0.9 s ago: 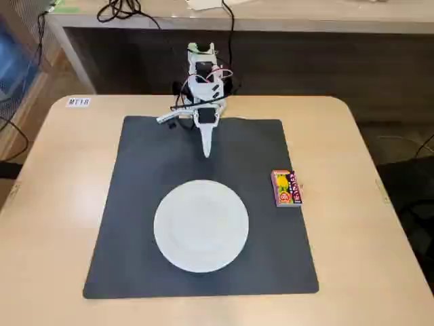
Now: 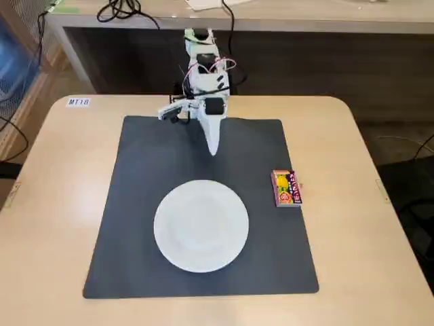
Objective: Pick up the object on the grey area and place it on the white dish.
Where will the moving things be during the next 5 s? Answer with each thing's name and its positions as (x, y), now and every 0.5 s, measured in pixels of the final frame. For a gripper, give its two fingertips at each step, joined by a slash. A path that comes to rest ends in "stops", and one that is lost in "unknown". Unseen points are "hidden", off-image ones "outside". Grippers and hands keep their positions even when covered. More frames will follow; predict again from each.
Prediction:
colorful candy box: (286, 188) (286, 188) (286, 188) (286, 188) (286, 188) (288, 188) (288, 189) (264, 195) (240, 201) (216, 206) (202, 211)
gripper: (222, 151)/(222, 151) (262, 170)/(262, 170) (289, 165)/(289, 165) (290, 168)/(291, 169) (287, 168)/(291, 195) (278, 174)/(280, 203) (276, 176)/(278, 197) (279, 177)/(281, 193) (276, 180)/(274, 195) (221, 194)/(211, 207) (209, 198)/(198, 209)

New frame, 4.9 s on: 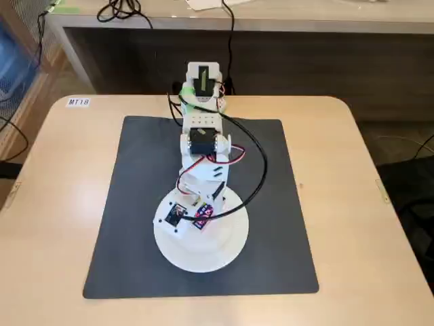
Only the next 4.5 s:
gripper: (209, 198)/(199, 209) (208, 198)/(197, 209) (207, 197)/(177, 224) (203, 187)/(193, 188) (201, 100)/(201, 100) (210, 91)/(210, 91) (208, 144)/(208, 144) (207, 153)/(207, 153) stops

